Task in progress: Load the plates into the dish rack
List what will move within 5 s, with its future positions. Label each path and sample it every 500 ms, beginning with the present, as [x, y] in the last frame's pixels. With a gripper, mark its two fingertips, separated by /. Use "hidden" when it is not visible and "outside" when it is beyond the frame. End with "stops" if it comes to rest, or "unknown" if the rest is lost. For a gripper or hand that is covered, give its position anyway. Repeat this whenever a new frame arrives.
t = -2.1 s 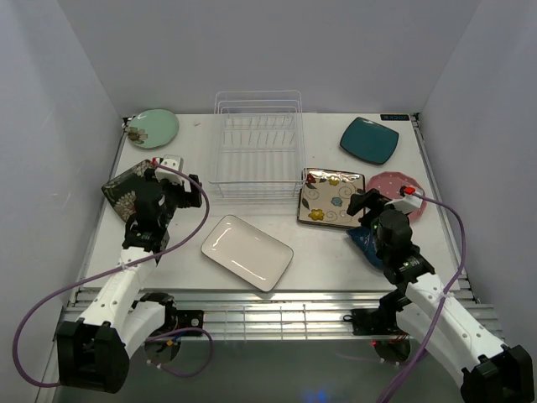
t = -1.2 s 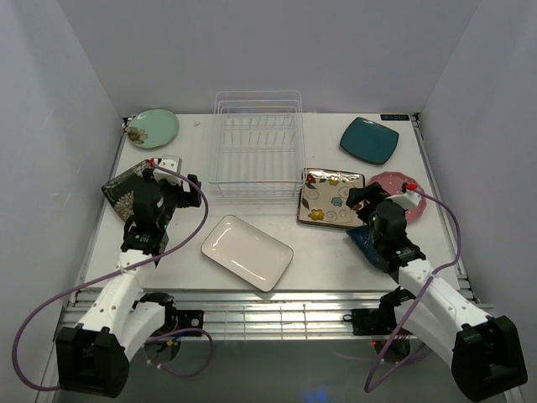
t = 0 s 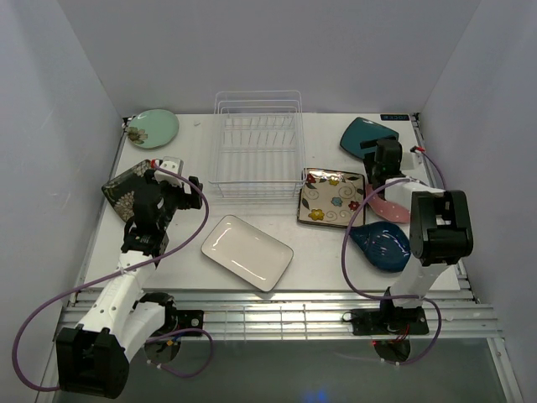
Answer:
teal square plate: [369, 140] [369, 140] [369, 140] [369, 140] [370, 137] [373, 138] [378, 137] [376, 124] [370, 117] [361, 108] [348, 100]
robot's right gripper: [365, 144]/[370, 167] [366, 149]/[371, 173] [368, 144]/[371, 166] [368, 144]/[370, 162] [374, 154]/[374, 154] [381, 153]/[381, 153] [388, 151]/[388, 151] [389, 131]/[389, 131] [385, 125]/[386, 125] [381, 110]/[381, 111] [368, 104]/[369, 104]

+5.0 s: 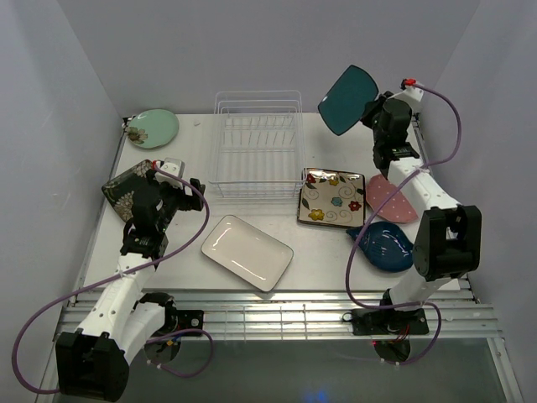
teal square plate: [348, 100] [326, 95] [310, 103] [305, 107] [303, 106] [302, 105] [299, 103] [295, 102] [291, 108] [289, 120] [290, 122]
robot's right gripper: [368, 104]/[368, 104] [347, 92]/[347, 92] [328, 96]/[328, 96] [318, 96]/[318, 96] [315, 88]/[315, 88] [313, 86]/[313, 86] [308, 87]/[309, 87] [302, 86]/[302, 86] [300, 94]/[300, 94] [294, 112]/[295, 112] [294, 119]/[302, 118]

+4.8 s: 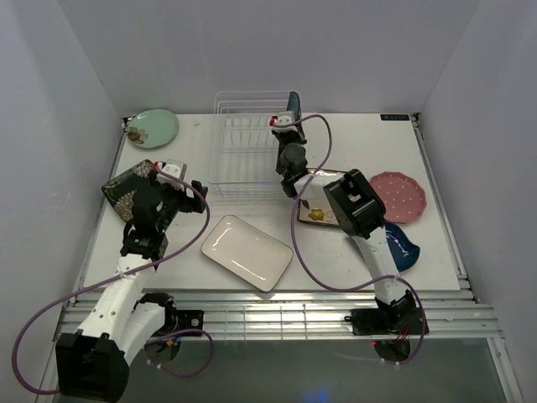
robot's right gripper: [294, 117]/[299, 116] [292, 115]/[308, 115] [284, 101]/[313, 102] [301, 134]/[328, 137] [324, 178]/[349, 188] [341, 202]/[361, 217] [351, 220]/[368, 242] [353, 228]/[369, 251] [350, 244]/[366, 267] [359, 254]/[367, 283] [369, 252]/[374, 278]

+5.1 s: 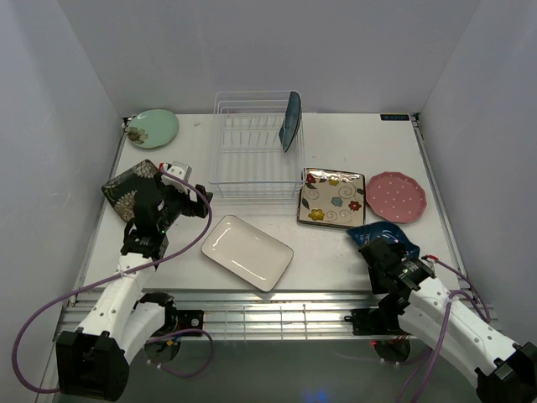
dark blue leaf-shaped plate: [383, 246] [383, 246] [380, 242] [378, 240] [377, 239] [377, 230] [371, 224] [365, 217] [360, 213] [354, 205] [349, 191]
robot's left gripper: [185, 184]/[211, 193] [185, 184]/[211, 193] [185, 184]/[211, 193] [185, 184]/[211, 193] [186, 184]/[212, 194] [203, 194]/[224, 209] [199, 185]/[221, 200] [186, 178]/[211, 189] [193, 177]/[216, 193] [230, 165]/[241, 190] [270, 162]/[280, 192]
robot's right gripper: [370, 253]/[375, 278] [376, 258]/[379, 274] [378, 262]/[379, 267] [381, 261]/[381, 265] [388, 259]/[388, 261] [388, 250]/[389, 252] [385, 242]/[386, 243] [380, 234]/[381, 235] [376, 229]/[377, 230] [370, 222]/[371, 223] [366, 207]/[366, 208]

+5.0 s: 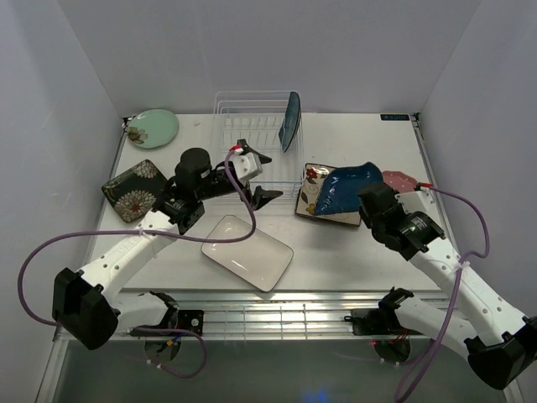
dark blue leaf-shaped plate: [348, 190] [337, 180] [333, 175] [332, 174] [333, 174] [328, 182] [316, 184] [305, 182] [296, 176] [291, 172] [289, 172]
robot's left gripper: [273, 161]/[283, 192] [304, 167]/[313, 196] [319, 174]/[324, 203] [322, 191]/[324, 210] [324, 196]/[324, 196] [317, 203]/[317, 203] [307, 207]/[307, 207] [299, 207]/[299, 208] [293, 202]/[293, 203] [288, 199]/[289, 200] [287, 199]/[288, 200]
robot's right gripper: [365, 205]/[366, 206] [351, 193]/[352, 194] [346, 191]/[347, 193] [347, 189]/[347, 190] [348, 186]/[349, 188] [340, 170]/[352, 188] [338, 160]/[356, 179] [319, 165]/[338, 181] [305, 167]/[323, 180] [296, 164]/[311, 173] [297, 168]/[309, 172]

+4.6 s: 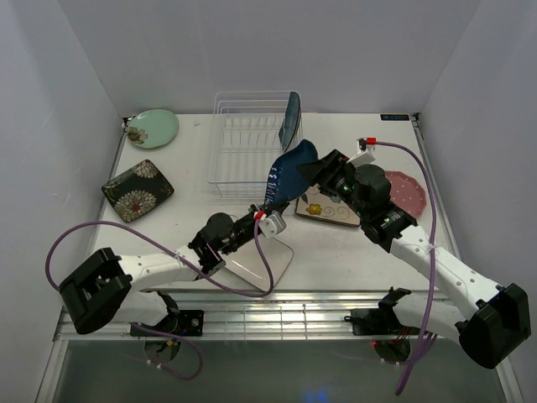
dark blue leaf-shaped plate: [291, 173] [289, 172] [286, 172] [285, 171] [286, 171] [288, 172] [287, 169] [282, 164] [278, 151] [279, 137] [282, 129]
robot's left gripper: [288, 199]/[289, 200] [287, 198]/[287, 199] [284, 196]/[285, 197] [285, 196]/[285, 197] [285, 196]/[286, 197] [287, 198]/[287, 199] [286, 191]/[291, 196] [283, 175]/[299, 193] [279, 174]/[300, 199] [263, 155]/[289, 178] [239, 140]/[267, 156]
robot's right gripper: [298, 166]/[311, 172] [297, 168]/[307, 172] [297, 163]/[309, 166] [296, 156]/[311, 159] [299, 156]/[308, 156] [308, 159]/[310, 159] [306, 154]/[308, 154] [299, 146]/[301, 146] [296, 132]/[298, 132] [293, 115]/[295, 115] [295, 111]/[297, 110]

